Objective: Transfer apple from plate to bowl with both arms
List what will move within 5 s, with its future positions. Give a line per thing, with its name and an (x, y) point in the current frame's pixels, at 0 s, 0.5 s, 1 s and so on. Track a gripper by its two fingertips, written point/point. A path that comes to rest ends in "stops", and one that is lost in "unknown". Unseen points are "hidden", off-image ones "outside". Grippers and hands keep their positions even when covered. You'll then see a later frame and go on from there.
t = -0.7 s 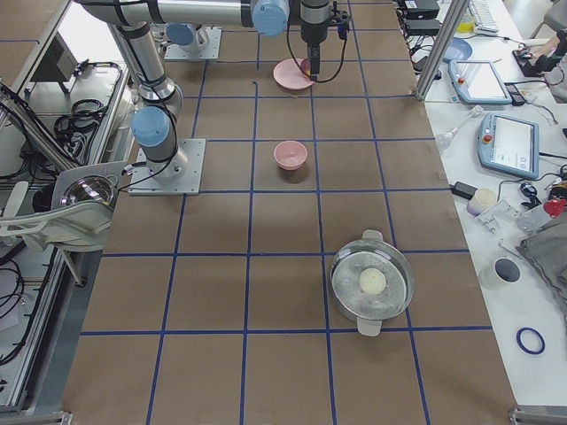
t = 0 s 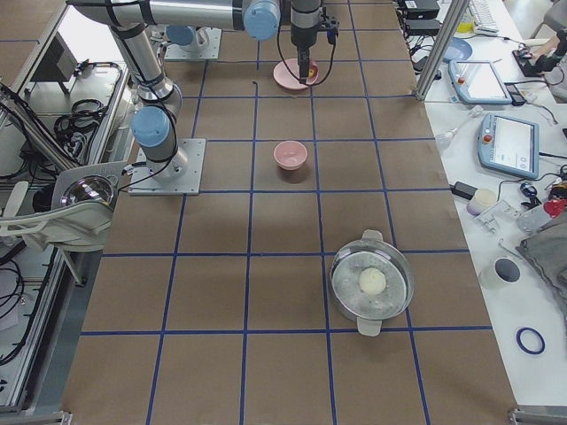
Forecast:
red apple: (310, 68) (310, 68) (310, 68) (310, 68) (310, 68) (310, 68) hidden (314, 56) (313, 44) (311, 32) (308, 29)
pink bowl: (291, 155) (291, 155) (291, 155) (291, 155) (291, 155) (291, 155) (291, 155) (291, 155) (291, 155) (292, 145) (296, 123)
left gripper: (303, 84)/(303, 77) (303, 84)/(303, 77) (304, 85)/(304, 78) (304, 86)/(304, 78) (305, 87)/(305, 80) (305, 113)/(305, 105) (300, 151)/(302, 143) (295, 168)/(297, 159) (293, 175)/(295, 166) (294, 164)/(295, 158) (295, 142)/(296, 137)
right gripper: (311, 73)/(311, 64) (311, 73)/(311, 64) (311, 73)/(311, 64) (311, 73)/(311, 65) (311, 73)/(311, 65) (311, 72)/(311, 64) (311, 72)/(311, 64) (313, 64)/(313, 56) (315, 49)/(314, 41) (314, 36)/(313, 28) (312, 34)/(310, 26)

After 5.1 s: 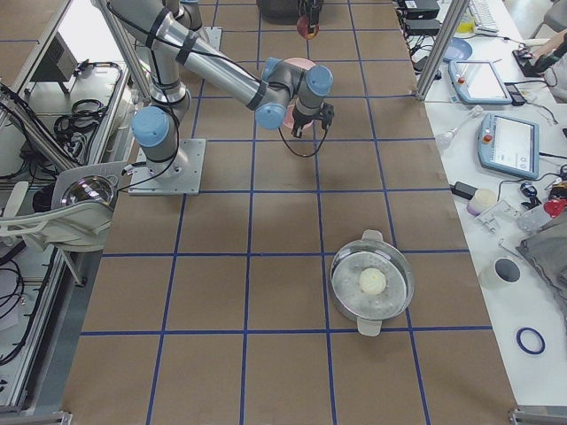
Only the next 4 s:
red apple: (307, 28) (307, 29) (306, 31) (301, 53) (295, 81) (293, 88) (291, 96) (290, 103) (290, 103)
pink bowl: (297, 117) (293, 107) (290, 101) stops
left gripper: (295, 135)/(296, 131) (291, 124)/(292, 119) (291, 116)/(291, 111) (299, 122)/(300, 116) (308, 131)/(309, 123) (308, 114)/(308, 106) (307, 96)/(307, 89) (306, 81)/(306, 74) (305, 80)/(305, 73)
right gripper: (311, 33)/(309, 25) (310, 33)/(308, 25) (310, 35)/(307, 27) (304, 57)/(301, 49) (297, 85)/(295, 77) (303, 80)/(301, 72) (310, 75)/(307, 68) (315, 70)/(311, 63) (308, 62)/(308, 55)

